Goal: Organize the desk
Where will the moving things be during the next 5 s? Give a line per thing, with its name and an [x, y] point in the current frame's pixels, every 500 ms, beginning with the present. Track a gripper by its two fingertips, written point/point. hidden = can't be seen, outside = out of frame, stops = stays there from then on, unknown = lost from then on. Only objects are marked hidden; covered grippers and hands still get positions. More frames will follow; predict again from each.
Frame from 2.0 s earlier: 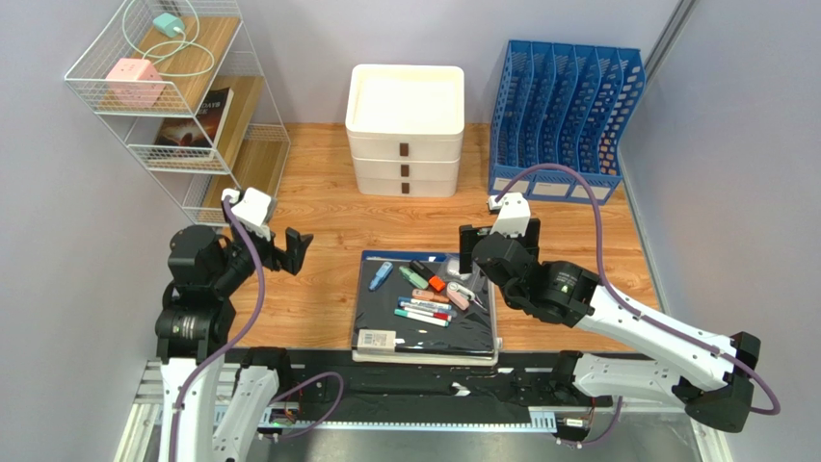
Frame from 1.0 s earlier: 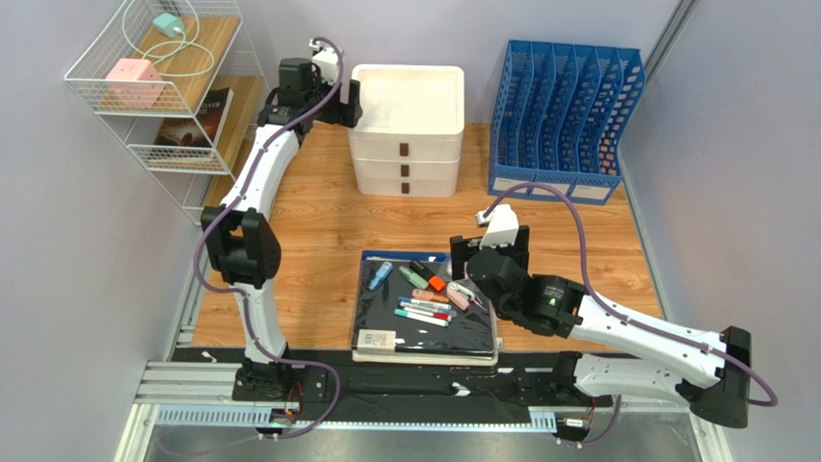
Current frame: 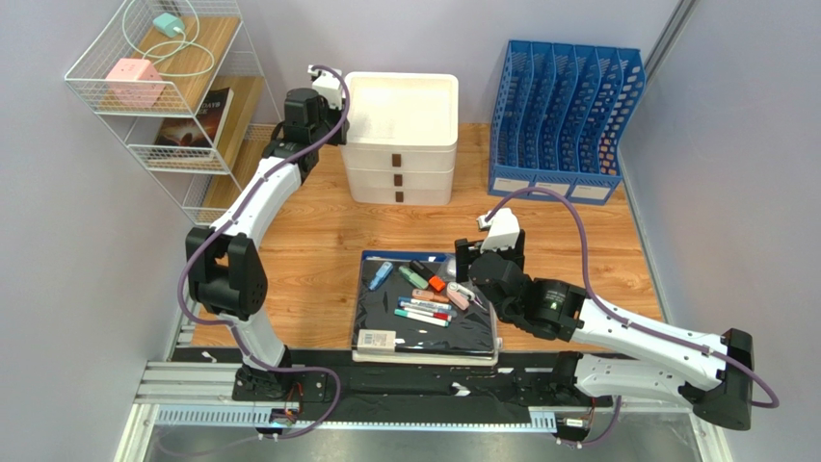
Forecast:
white drawer unit: [400, 138] [389, 156] [386, 180] [386, 182] [386, 181] [386, 173] stops
robot's left gripper: [341, 123]/[348, 125] [330, 144]/[337, 145] [325, 171]/[332, 172] [322, 181]/[339, 184] [323, 180]/[338, 183] [327, 175]/[340, 177] [327, 170]/[340, 172] [328, 168]/[340, 169] [329, 165]/[340, 166] [329, 164]/[340, 165] [313, 164]/[346, 168]
robot's right gripper: [460, 253]/[496, 247] [458, 253]/[494, 247] [429, 252]/[466, 243] [374, 235]/[404, 226] [380, 214]/[405, 209] [390, 202]/[408, 198] [389, 198]/[398, 197] [396, 201]/[396, 201] [398, 227]/[398, 227] [391, 248]/[428, 238] [407, 289]/[443, 273]

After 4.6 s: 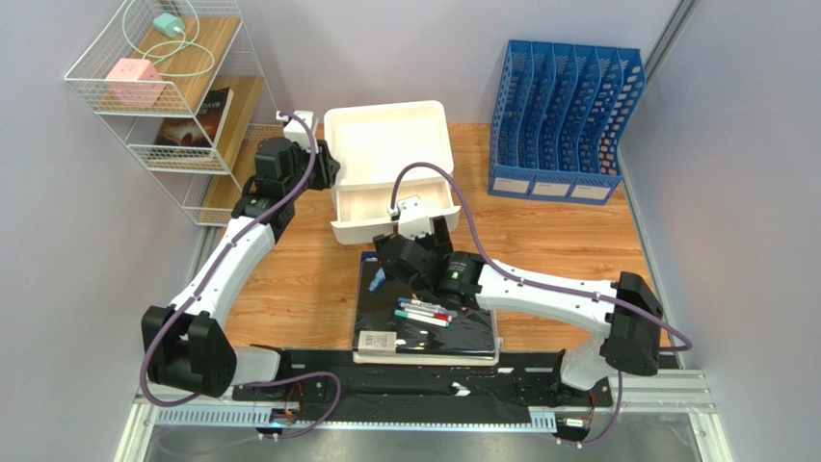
green-capped marker: [421, 317] [421, 317] [421, 317] [421, 317] [419, 319] [418, 317] [405, 314] [370, 304] [362, 292] hidden hidden
robot's left gripper: [328, 164]/[340, 165] [309, 165]/[344, 170] [300, 184]/[336, 191] [309, 187]/[343, 196] [298, 188]/[334, 197] [268, 179]/[306, 184] [264, 210]/[299, 210] stops
robot's right gripper: [393, 255]/[432, 242] [415, 302]/[449, 285] [419, 331]/[444, 314] [416, 331]/[438, 316] [417, 329]/[432, 319] [425, 328]/[427, 327] [407, 326]/[408, 326] [387, 271]/[392, 268] [371, 307]/[400, 287] [346, 313]/[366, 292] [347, 294]/[366, 278]

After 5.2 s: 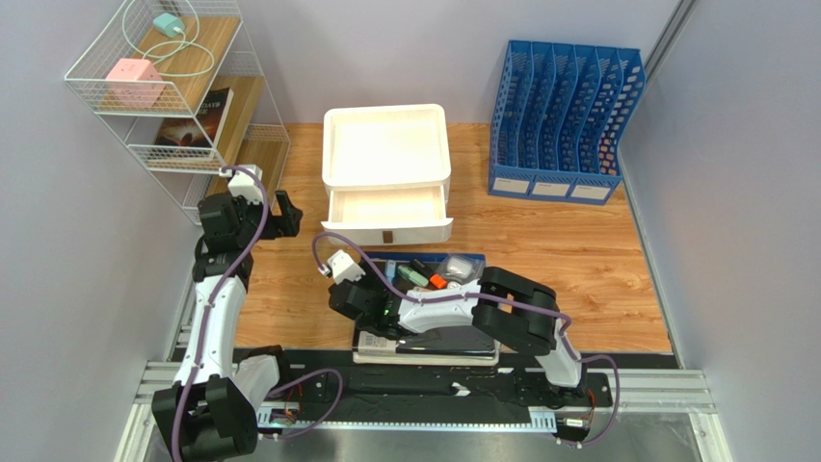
robot's right gripper: [355, 291]/[370, 278] [361, 287]/[361, 286] [358, 314]/[358, 314] [400, 209]/[401, 208] [381, 205]/[381, 205] [394, 209]/[394, 209] [383, 212]/[406, 191] [393, 217]/[429, 187] [411, 304]/[442, 278] [421, 315]/[445, 295] [415, 317]/[436, 301]

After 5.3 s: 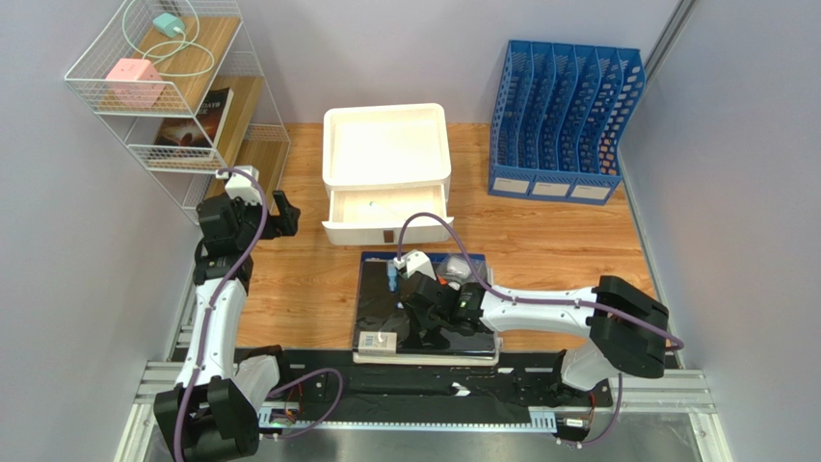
robot's right gripper: [412, 317]/[427, 307] [416, 315]/[419, 313] [414, 308]/[426, 301] [431, 324]/[438, 319] [421, 330]/[428, 325] [419, 332]/[425, 328] [417, 341]/[427, 334] [424, 339]/[424, 339] [433, 338]/[433, 338] [421, 337]/[433, 328] [429, 341]/[432, 338]

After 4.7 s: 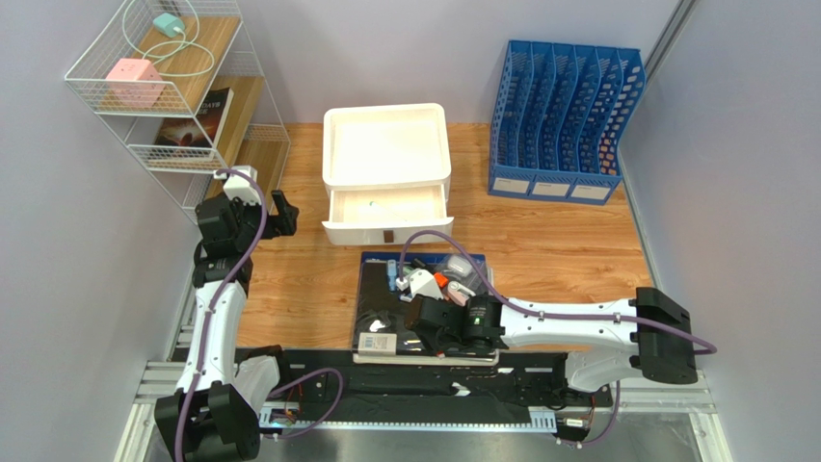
red-capped marker: [428, 338] [428, 338] [403, 259] [384, 204] [384, 210] stops
robot's right gripper: [425, 340]/[437, 330] [430, 338]/[430, 338] [402, 276]/[402, 275] [383, 207]/[384, 207] [388, 212]/[389, 212] [381, 212]/[409, 195] [405, 256]/[432, 234] [425, 318]/[442, 303] [413, 321]/[428, 308] stops

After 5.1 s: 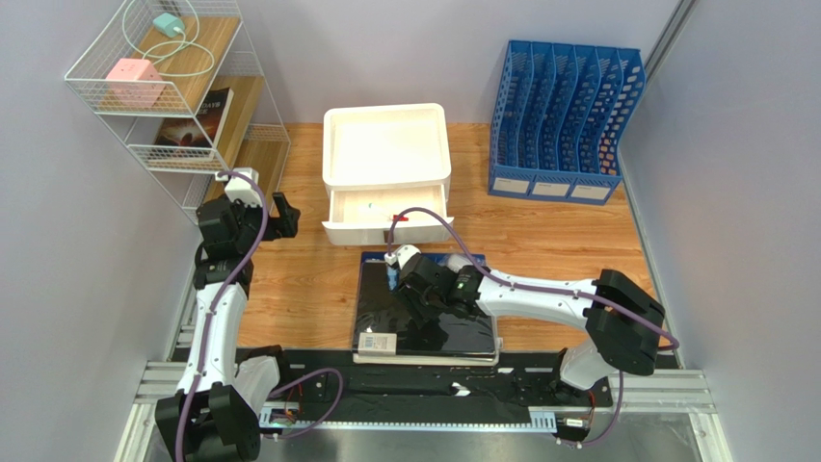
blue-capped marker: hidden [426, 303] [421, 320] [416, 330] [416, 331] [416, 331] [415, 331] [414, 331] [413, 331] [413, 328] [412, 323]
robot's right gripper: [413, 314]/[428, 300] [422, 306]/[435, 295] [416, 317]/[425, 309] [407, 338]/[420, 326] [407, 338]/[421, 325] [407, 333]/[421, 321] [404, 336]/[418, 323] [399, 341]/[412, 328] [398, 342]/[411, 328] [396, 340]/[400, 336] [394, 321]/[395, 320]

